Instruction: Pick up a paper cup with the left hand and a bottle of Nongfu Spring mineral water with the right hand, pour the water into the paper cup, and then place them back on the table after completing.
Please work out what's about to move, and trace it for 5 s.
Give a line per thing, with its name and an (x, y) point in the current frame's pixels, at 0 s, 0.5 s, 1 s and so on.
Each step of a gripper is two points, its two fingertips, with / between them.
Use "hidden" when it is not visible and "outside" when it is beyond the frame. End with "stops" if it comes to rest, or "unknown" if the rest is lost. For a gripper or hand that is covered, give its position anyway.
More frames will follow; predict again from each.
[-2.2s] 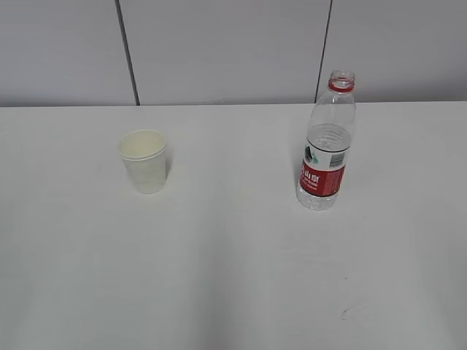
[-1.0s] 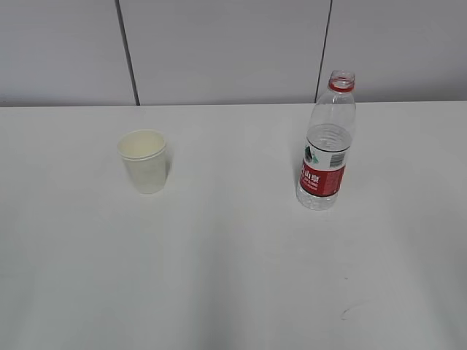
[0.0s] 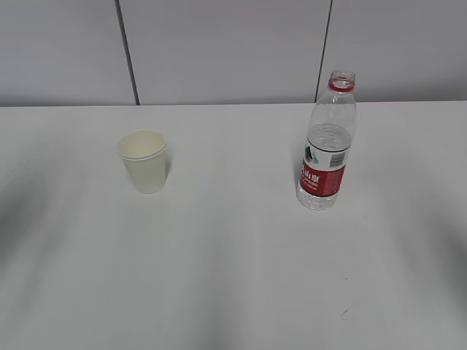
robot's left gripper: outside (28, 145)/(46, 147) (60, 164)/(77, 167) (79, 186)/(117, 197) (114, 165)/(149, 175) (135, 158)/(165, 165) (143, 157)/(169, 164) (147, 157)/(166, 162) stops
robot's right gripper: outside outside outside outside outside outside outside outside (395, 142)/(435, 129) (357, 170)/(390, 161) (357, 167)/(390, 160)

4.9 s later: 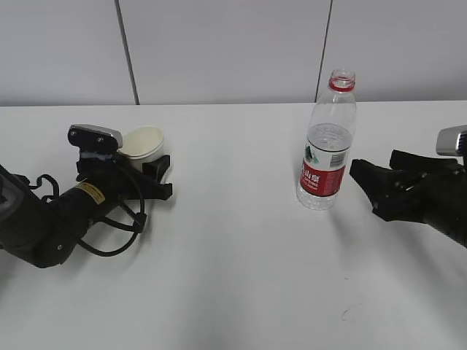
white paper cup: (144, 157) (144, 157) (144, 157) (149, 160) (158, 164) (166, 169) (189, 179) (222, 194) (229, 198) (231, 193) (231, 192)
clear water bottle with red label: (327, 144) (327, 144) (328, 144) (328, 144) (328, 143) (329, 142) (327, 140) (324, 138) (319, 140) (311, 139) (306, 134)
robot's left gripper: (147, 157)/(166, 162) (146, 157)/(166, 162) (146, 157)/(165, 162) (146, 157)/(165, 162) (146, 157)/(165, 162) (162, 162)/(180, 169) (193, 173)/(207, 183) (230, 192)/(244, 205) (236, 195)/(250, 210) (239, 189)/(253, 205) (239, 190)/(253, 205)
robot's right gripper: (357, 168)/(391, 160) (346, 186)/(380, 178) (324, 187)/(357, 177) (313, 168)/(344, 158) (303, 165)/(333, 155) (308, 163)/(329, 156) (310, 163)/(330, 154) (313, 163)/(332, 148) (316, 164)/(332, 144) (306, 154)/(320, 130) (308, 147)/(318, 122)

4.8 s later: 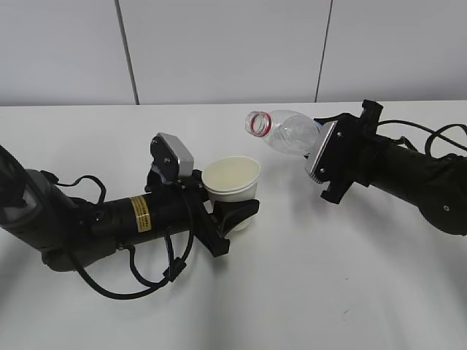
clear water bottle with red label: (307, 136) (305, 131) (304, 127) (303, 125) (301, 125) (301, 121) (301, 120) stops
robot's right gripper: (307, 148)/(318, 123) (311, 142)/(319, 117) (314, 132)/(321, 107) (315, 129)/(320, 104) (315, 128)/(319, 103) (315, 122)/(319, 97) stops

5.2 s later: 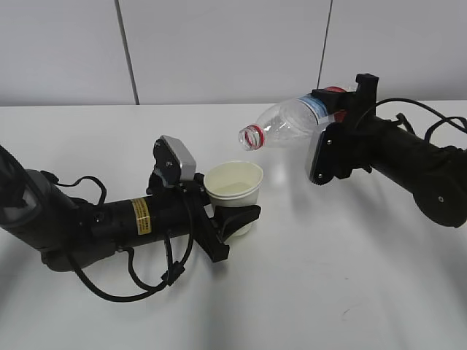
white paper cup: (233, 198) (231, 194) (225, 186) (220, 179) (211, 174) (195, 167) (147, 152) (131, 152) (123, 152) stops
clear water bottle with red label: (301, 115) (315, 106) (332, 91) (340, 94) (339, 104) (339, 104) (336, 106) stops
robot's left gripper: (241, 194)/(254, 210) (239, 190)/(252, 205) (233, 183)/(247, 196) (227, 176)/(242, 188) (219, 171)/(236, 182) (198, 164)/(215, 173) (150, 152)/(169, 158) (131, 154)/(150, 159) (126, 152)/(145, 157) (117, 151)/(146, 157) (105, 166)/(136, 172)
robot's right gripper: (313, 120)/(319, 94) (320, 116)/(334, 91) (320, 110)/(344, 98) (319, 118)/(342, 115) (318, 126)/(341, 124) (318, 126)/(340, 124) (315, 127)/(337, 125) stops

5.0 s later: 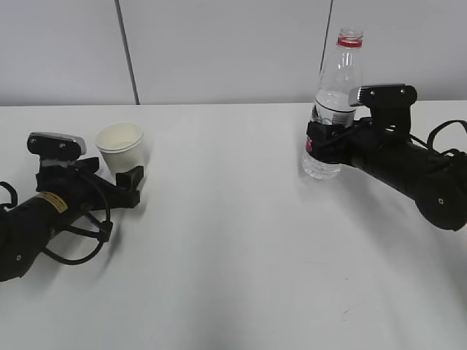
clear water bottle with red label: (334, 106) (330, 114) (325, 122) stops
robot's left gripper: (105, 166)/(136, 172) (88, 165)/(121, 172) (88, 166)/(121, 173) (90, 166)/(122, 173) (91, 166)/(124, 174) (91, 166)/(124, 174) (92, 166)/(124, 174) (91, 157)/(124, 165) (84, 155)/(118, 164) (58, 168)/(94, 176) (5, 214)/(46, 216)
robot's right gripper: (313, 128)/(335, 125) (309, 141)/(330, 138) (308, 143)/(329, 137) (304, 142)/(326, 136) (302, 142)/(323, 136) (297, 145)/(328, 135) (302, 156)/(336, 146) (321, 153)/(358, 144) (337, 157)/(374, 147) (359, 171)/(396, 161) (416, 201)/(462, 198)

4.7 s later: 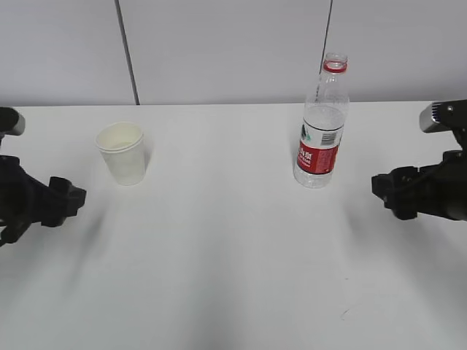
robot's left gripper: (36, 191)/(73, 197) outside/(16, 243) outside outside outside outside stops
robot's right gripper: (380, 185)/(420, 179) (441, 214)/outside outside outside outside outside outside stops

